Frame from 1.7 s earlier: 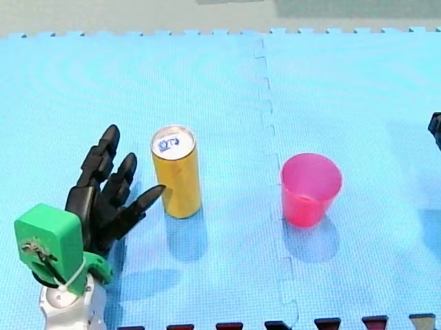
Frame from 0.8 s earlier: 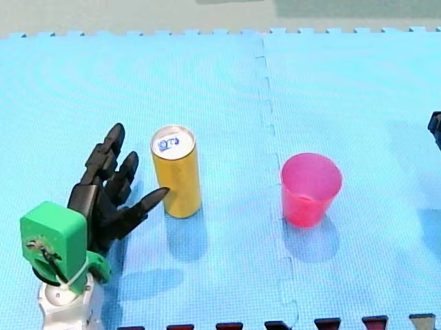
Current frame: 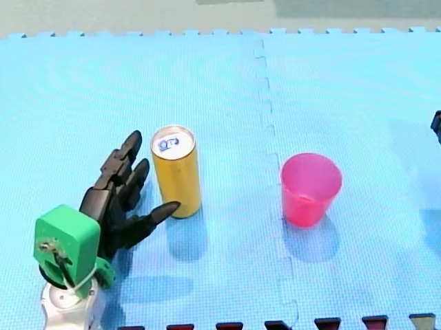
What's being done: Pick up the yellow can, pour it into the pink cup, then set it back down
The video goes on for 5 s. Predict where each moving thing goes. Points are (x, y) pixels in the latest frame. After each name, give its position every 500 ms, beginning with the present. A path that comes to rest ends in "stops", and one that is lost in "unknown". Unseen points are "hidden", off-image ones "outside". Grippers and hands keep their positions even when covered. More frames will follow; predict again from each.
yellow can: (177, 172) (177, 172) (177, 172) (177, 172) (179, 172) (184, 173) (191, 174) (190, 165) (184, 147) (179, 129) (180, 113)
robot's left hand: (161, 176) (169, 179) (173, 176) (177, 169) (184, 170) (194, 172) (206, 173) (206, 174) (202, 170) (199, 144) (196, 119)

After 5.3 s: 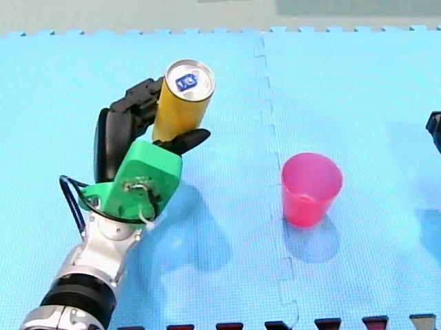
yellow can: (182, 105) (205, 98) (234, 101) (242, 114) (234, 115) (247, 106) (254, 105) (261, 105) (262, 102) stops
robot's left hand: (194, 114) (209, 109) (227, 110) (233, 123) (225, 122) (237, 111) (243, 108) (246, 107) (245, 102) (244, 99) (244, 98)
robot's right hand: outside outside outside outside (440, 132) (436, 132) (434, 130) (434, 126) stops

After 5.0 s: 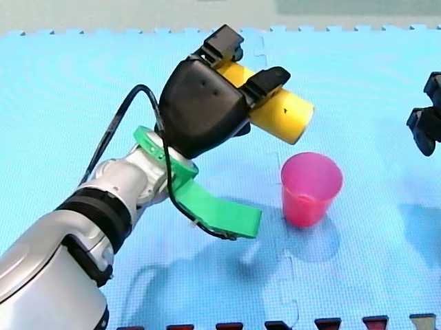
yellow can: (263, 101) (261, 100) (238, 98) (233, 96) (234, 109) (228, 127) (188, 131) (176, 151) (173, 169) (181, 173) (190, 177)
robot's left hand: (244, 98) (244, 101) (231, 102) (229, 98) (239, 117) (244, 136) (210, 134) (200, 153) (195, 173) (203, 177) (212, 181)
robot's right hand: (434, 125) (435, 124) (438, 126) outside outside outside outside outside outside stops

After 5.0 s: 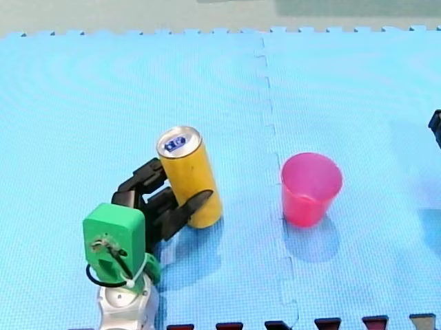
yellow can: (190, 177) (204, 185) (213, 190) (214, 192) (208, 191) (202, 187) stops
robot's left hand: (213, 181) (223, 191) (225, 195) (228, 199) (223, 197) (201, 185) (193, 186) (188, 177) (171, 172) (166, 175) (168, 177)

